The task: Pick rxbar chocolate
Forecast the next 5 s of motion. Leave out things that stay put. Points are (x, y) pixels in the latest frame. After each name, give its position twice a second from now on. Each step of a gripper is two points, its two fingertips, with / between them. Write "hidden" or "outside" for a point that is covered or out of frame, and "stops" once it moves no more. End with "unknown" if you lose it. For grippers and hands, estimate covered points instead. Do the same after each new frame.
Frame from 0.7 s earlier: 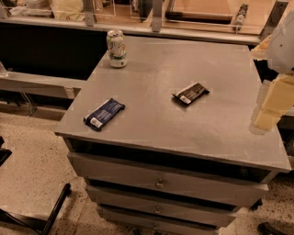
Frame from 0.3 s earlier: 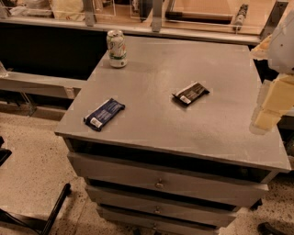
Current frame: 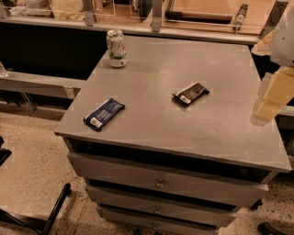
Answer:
robot gripper with yellow fingers: (258, 123)/(256, 109) (246, 102)/(246, 89) (220, 98)/(224, 85) (198, 100)/(204, 88) (194, 98)/(200, 86) (194, 97)/(200, 85) (191, 95)/(197, 85) (185, 101)/(191, 91) (180, 105)/(185, 94) (176, 106)/(181, 95) (178, 101)/(180, 93)

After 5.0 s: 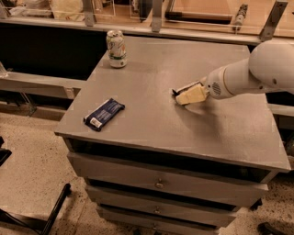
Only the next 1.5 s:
dark brown chocolate RXBAR: (191, 92) (191, 91) (192, 86) (193, 82)
robot gripper with yellow fingers: (178, 101)/(180, 93) (180, 99)/(181, 92) (182, 94)/(182, 88) (184, 90)/(184, 84)

